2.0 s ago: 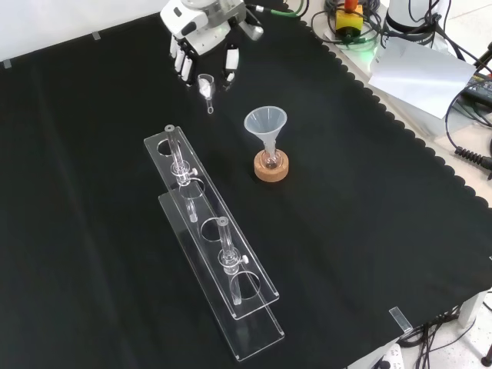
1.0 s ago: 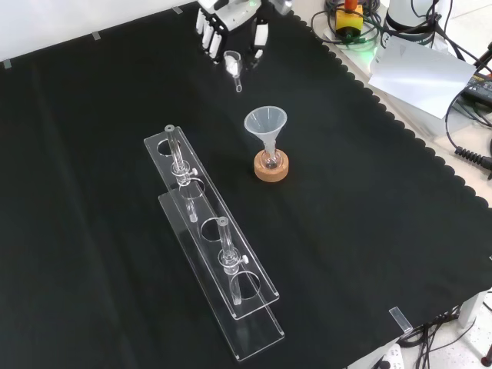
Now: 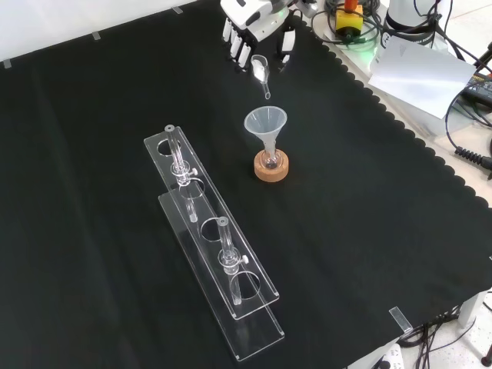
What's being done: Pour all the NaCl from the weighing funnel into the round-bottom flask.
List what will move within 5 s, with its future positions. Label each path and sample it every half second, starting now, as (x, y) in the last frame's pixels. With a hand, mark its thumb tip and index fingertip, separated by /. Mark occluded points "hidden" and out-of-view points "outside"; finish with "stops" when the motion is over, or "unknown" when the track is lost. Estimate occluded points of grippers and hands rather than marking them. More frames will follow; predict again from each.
glass weighing funnel: (261, 72) (260, 78) (261, 82) (261, 83) stops
five-fingered robot hand: (281, 68)/(243, 71) (280, 73)/(242, 77) (281, 77)/(243, 83) (282, 78)/(244, 84) (281, 78)/(243, 86) stops

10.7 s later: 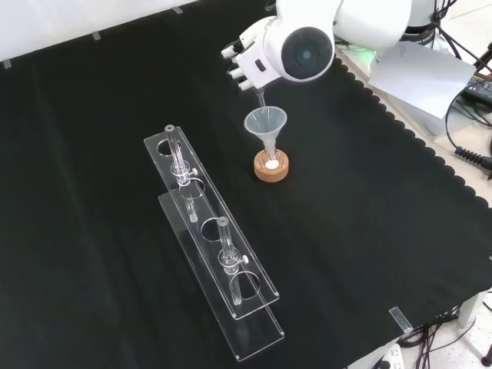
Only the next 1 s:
glass weighing funnel: (258, 85) (251, 84) (243, 83)
five-fingered robot hand: (274, 75)/(241, 88) (268, 76)/(232, 86) (262, 77)/(223, 84)

